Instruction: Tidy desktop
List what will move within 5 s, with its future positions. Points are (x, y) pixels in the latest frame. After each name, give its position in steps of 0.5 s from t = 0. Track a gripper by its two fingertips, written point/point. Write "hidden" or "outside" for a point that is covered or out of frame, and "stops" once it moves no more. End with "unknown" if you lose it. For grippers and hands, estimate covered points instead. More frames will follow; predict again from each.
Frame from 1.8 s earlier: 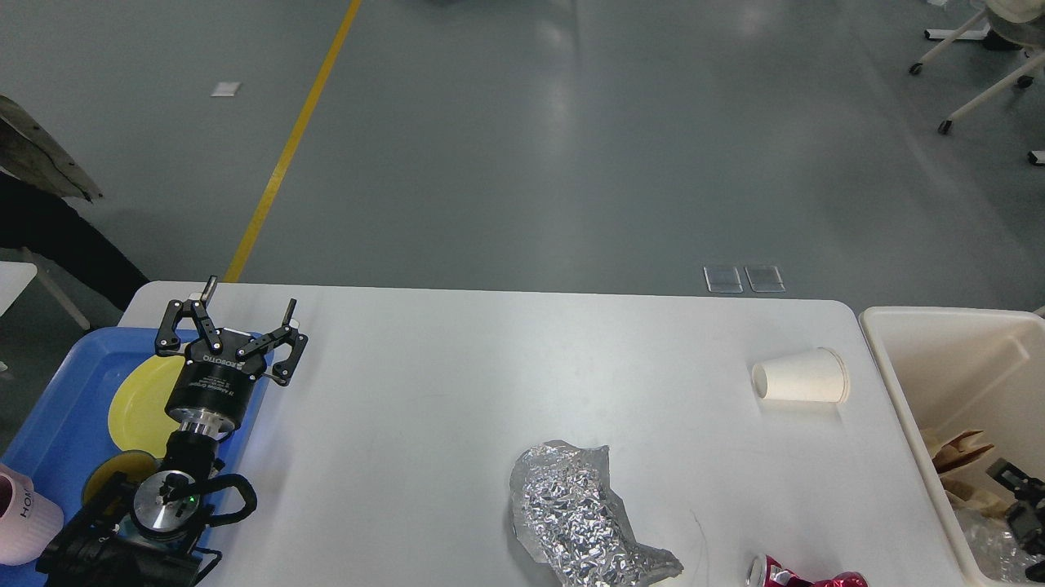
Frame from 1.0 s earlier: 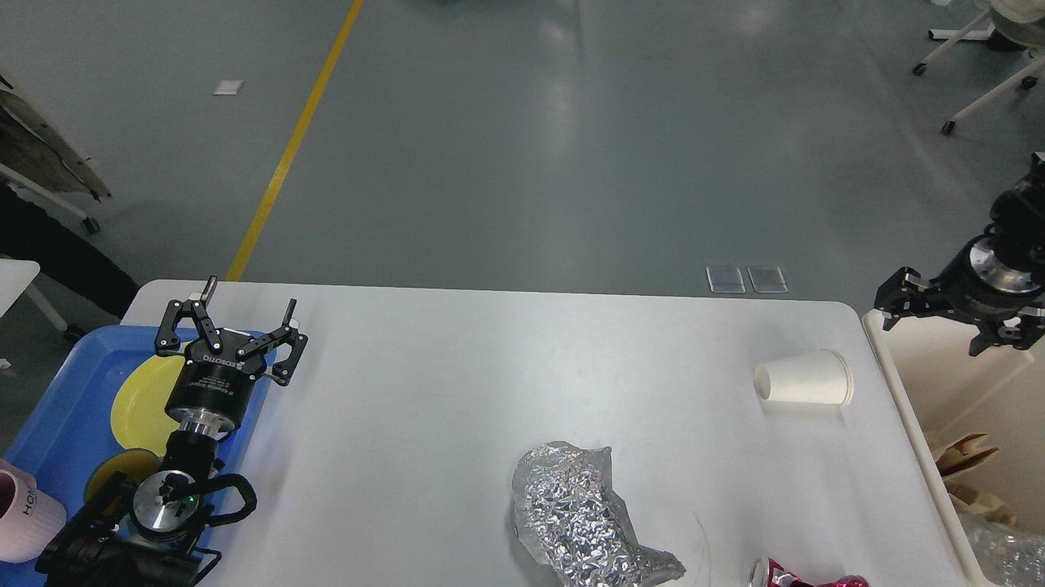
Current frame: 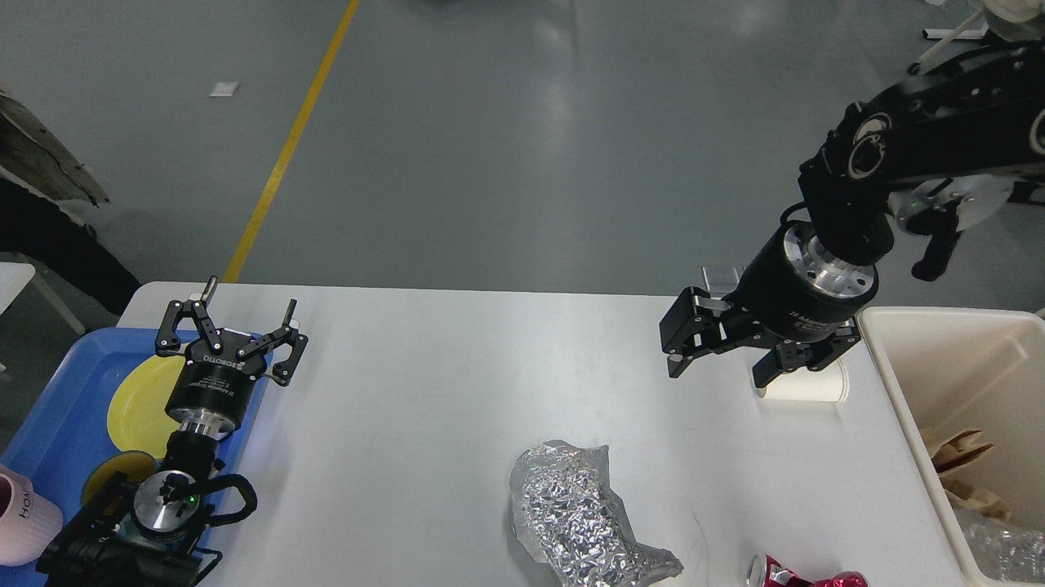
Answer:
crumpled aluminium foil: (583, 518) (583, 518) (583, 518) (587, 515) (615, 477) (736, 383) (836, 333) (967, 348) (1009, 419) (1012, 473) (996, 493)
robot's right gripper: (668, 378)/(745, 385) (612, 518)/(677, 513) (594, 522)/(634, 516) (622, 518)/(622, 518) (625, 496)/(625, 496) (791, 393)/(791, 393) (869, 359)/(869, 359) (1005, 377)/(1005, 377) outside (1038, 502)/(1041, 505) (1021, 447)/outside

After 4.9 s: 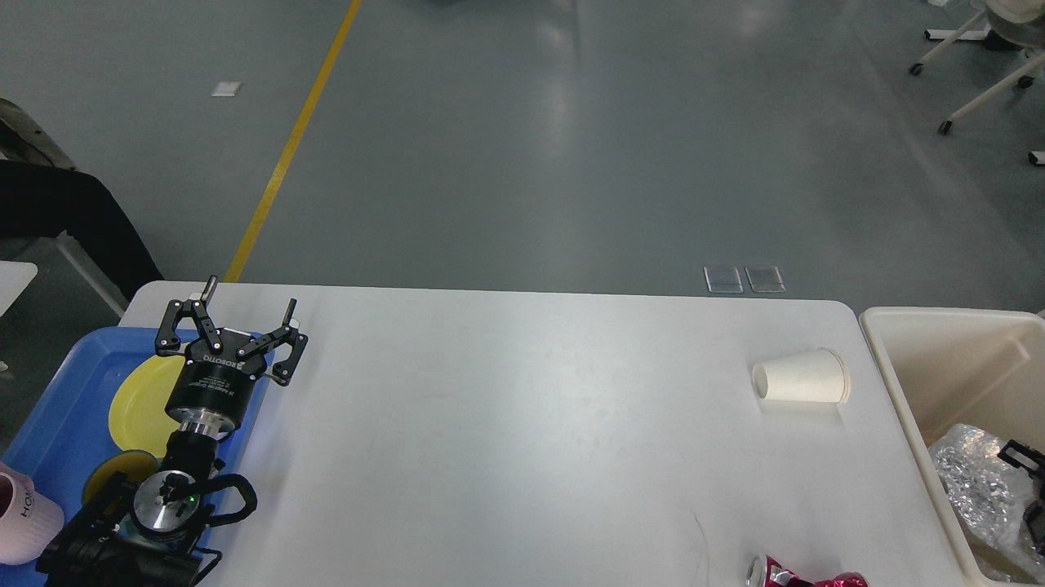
crumpled aluminium foil: (993, 492) (1022, 502) (1025, 509) (1025, 509) (1025, 509) hidden hidden hidden hidden (1025, 509) (1025, 509)
crushed red can: (808, 580) (808, 580) (808, 580) (808, 580) (808, 580) (808, 580) (808, 580) (808, 580) (807, 584) (812, 577) (826, 537)
robot's right gripper: (1020, 450)/outside (982, 355)/outside (808, 325)/(884, 339) (725, 368)/(810, 373) (824, 387)/(914, 409) (876, 497)/(945, 559) (807, 517)/(831, 582) (799, 558)/outside outside outside (831, 526)/(831, 526)

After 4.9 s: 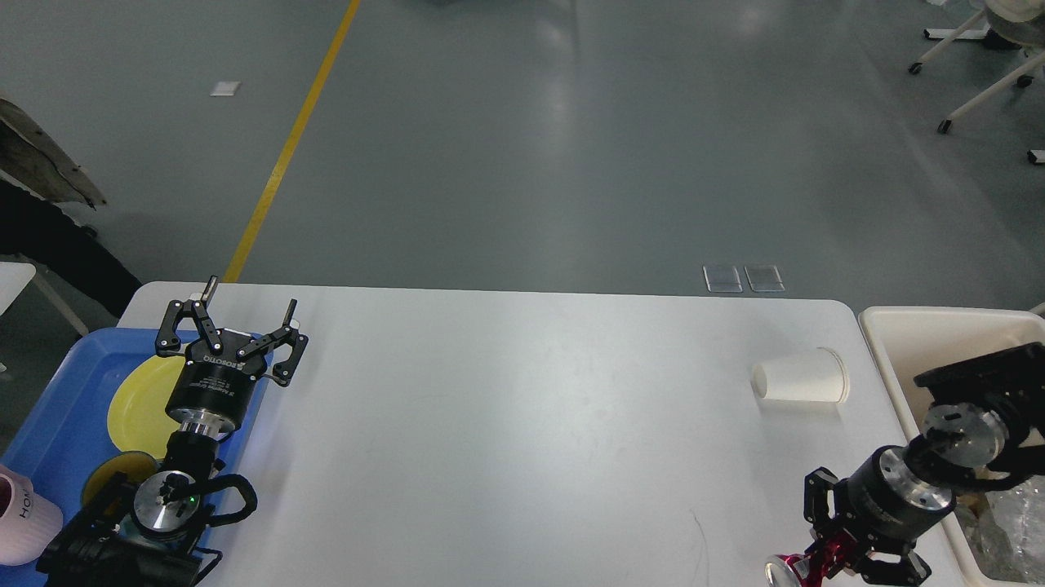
crushed red can: (815, 561) (855, 474) (947, 432) (1024, 457) (1039, 519) (1028, 552) (1019, 561) stops
robot's right gripper: (817, 561)/(817, 561) (872, 424)/(872, 424) (918, 431)/(918, 431) outside outside (1043, 485)/outside (1007, 477)/outside (1018, 417)/outside (852, 331)/(938, 351) (808, 339)/(908, 341) (765, 323)/(861, 336)

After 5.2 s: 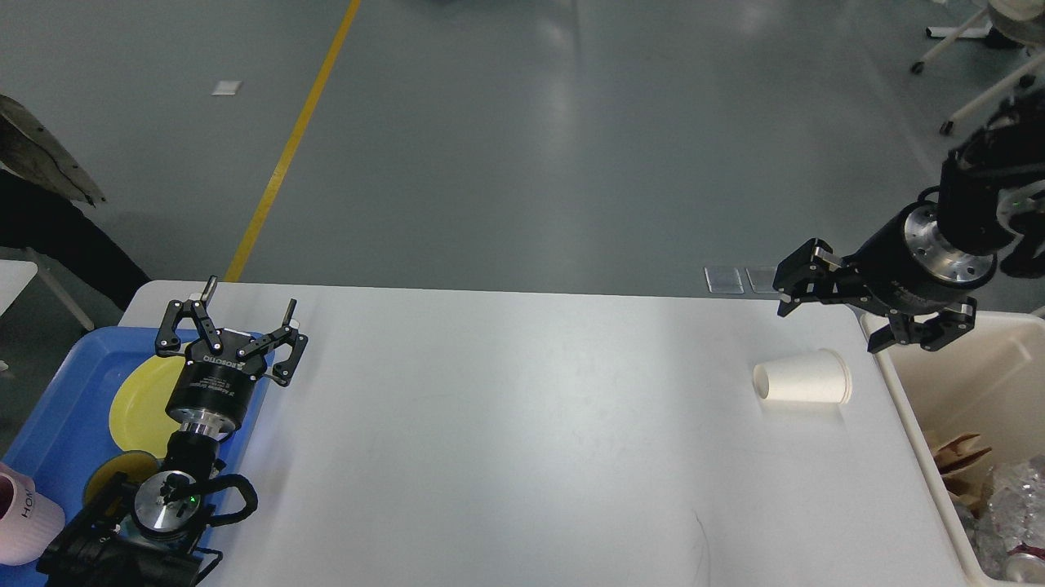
white paper cup: (802, 377) (802, 377) (802, 377) (802, 377) (802, 377) (802, 377) (805, 379) (810, 372) (827, 368) (863, 376) (994, 356)
robot's right gripper: (777, 320)/(862, 346) (805, 325)/(844, 383) (781, 345)/(807, 400) (797, 346)/(807, 401) (791, 349)/(801, 404) (793, 363)/(801, 407) (803, 374)/(805, 386) (811, 371)/(811, 371) (812, 351)/(812, 351) (858, 372)/(858, 372) (982, 349)/(982, 349)

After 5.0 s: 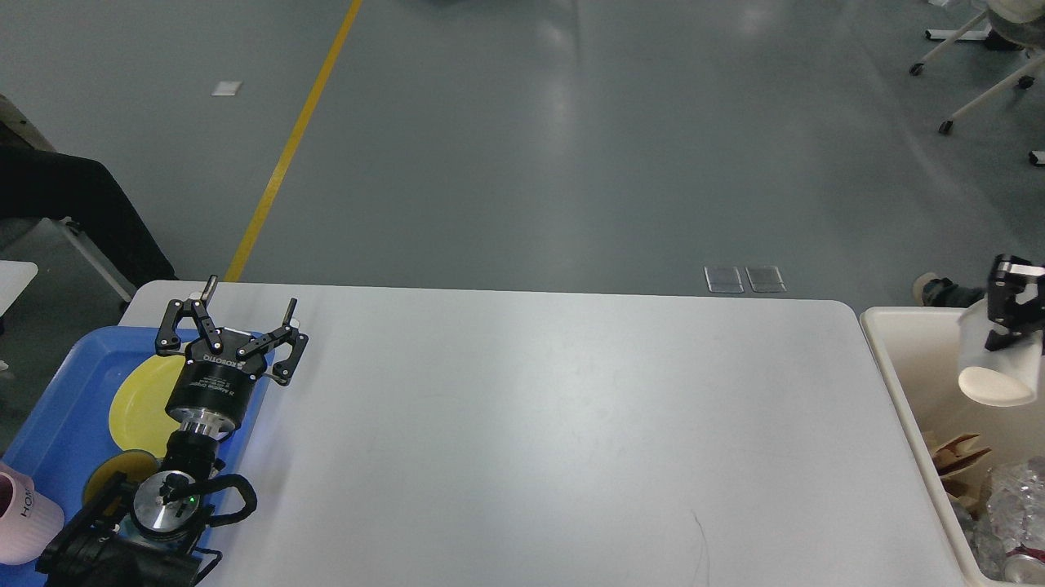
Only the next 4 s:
white paper cup: (998, 355) hidden hidden hidden (975, 551) (975, 560) hidden hidden hidden
robot's right gripper: (988, 349)/(988, 349) outside outside (1014, 503)/outside (1015, 497)/outside outside (956, 194)/(901, 249) (887, 221)/(813, 252) unknown

